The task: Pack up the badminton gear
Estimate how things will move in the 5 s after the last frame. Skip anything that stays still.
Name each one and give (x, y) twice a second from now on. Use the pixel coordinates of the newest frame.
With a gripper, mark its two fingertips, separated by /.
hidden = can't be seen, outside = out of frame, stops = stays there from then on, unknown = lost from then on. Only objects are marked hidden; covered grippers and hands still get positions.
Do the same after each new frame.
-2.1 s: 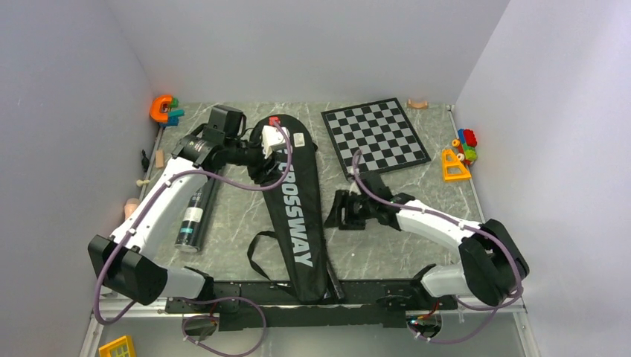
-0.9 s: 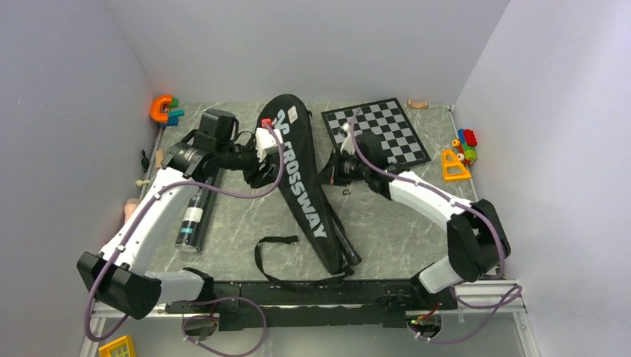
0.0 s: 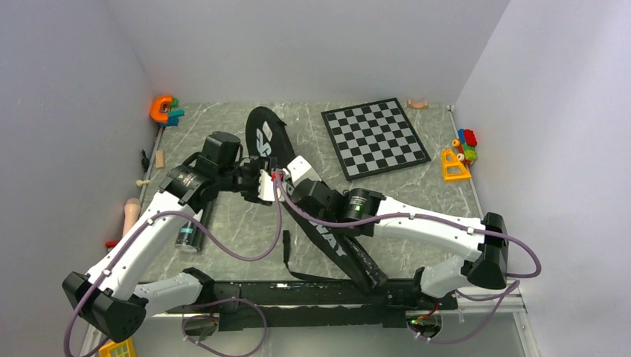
black Crossway racket bag: (307, 196) (320, 192) (324, 192) (329, 191) (327, 197) (322, 200) (312, 205) (309, 205) (307, 205) (307, 205) (276, 176)
robot's left gripper: (277, 168)/(276, 189) (292, 158)/(287, 181) (305, 146)/(299, 171) (310, 146)/(304, 172) (263, 173)/(260, 197) (268, 149)/(267, 177) (300, 153)/(291, 177) (304, 173)/(294, 192) (308, 186)/(302, 197) (306, 188)/(306, 188) (297, 153)/(297, 153)
robot's right gripper: (317, 199)/(317, 198) (328, 174)/(328, 174) (343, 160)/(343, 160) (345, 160)/(345, 160) (334, 182)/(334, 182) (333, 182)/(334, 182) (326, 191)/(326, 190) (314, 194)/(314, 194) (308, 195)/(308, 195) (308, 196)/(316, 189) (349, 156)/(367, 154)

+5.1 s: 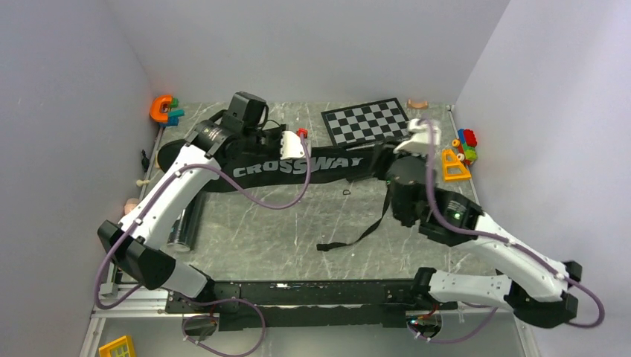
black Crossway racket bag: (267, 167) (265, 171) (263, 175) (262, 178) (262, 178) (260, 179) stops
dark shuttlecock tube: (193, 194) (184, 194) (174, 193) (169, 192) stops
robot's left gripper: (292, 151)/(292, 151) (280, 157)/(280, 157) (278, 159)/(278, 159) (278, 159)/(278, 159) (278, 159)/(278, 159) (277, 161)/(277, 161) (277, 164)/(277, 164) stops
robot's right gripper: (378, 144)/(390, 146) (417, 136)/(417, 136) (409, 147)/(409, 147) (402, 149)/(402, 149) (396, 147)/(396, 147) (386, 149)/(386, 149) (392, 156)/(392, 156) (408, 141)/(408, 141) (386, 149)/(386, 149) (380, 155)/(385, 158) (381, 136)/(383, 137)

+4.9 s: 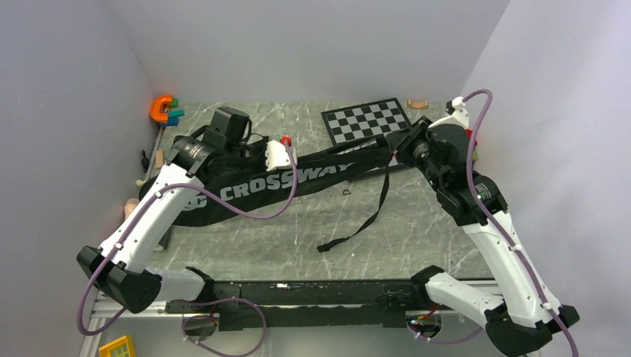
black Crossway racket bag: (260, 183) (259, 183) (260, 182) (262, 182) (265, 183) (265, 183) (267, 185) (270, 185) (271, 184) (280, 188) (296, 197)
robot's left gripper: (277, 166)/(277, 166) (278, 166)/(278, 166) (278, 165)/(278, 165) (279, 165)/(279, 165) (280, 165)/(280, 165) (280, 166)/(280, 166) (281, 167)/(281, 167) (283, 167)/(283, 167) (284, 167)/(284, 167) (284, 169)/(284, 169) (312, 181)/(312, 181)
robot's right gripper: (388, 135)/(392, 137) (372, 144)/(372, 144) (369, 128)/(379, 133) (329, 165)/(341, 171) (322, 155)/(329, 159) (322, 156)/(325, 157) (327, 157)/(327, 157) (363, 149)/(363, 149) (392, 150)/(392, 150) (401, 154)/(403, 156) (412, 136)/(425, 149)

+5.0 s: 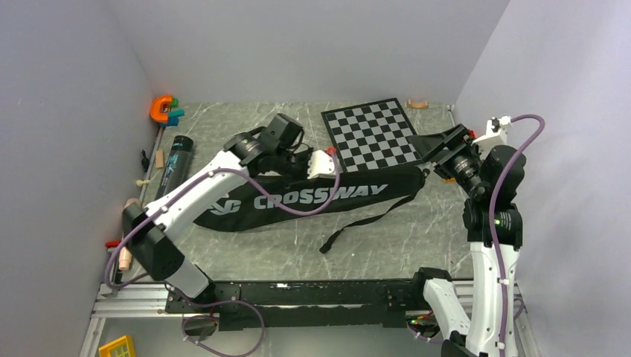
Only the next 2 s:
robot's left gripper: (312, 181)/(312, 181) (328, 185)/(328, 188) (322, 169)/(324, 181) (242, 144)/(262, 161) (195, 167)/(219, 173)
robot's right gripper: (412, 136)/(426, 149) (406, 158)/(420, 174) (399, 164)/(416, 182) (372, 162)/(395, 175) (376, 163)/(401, 174)

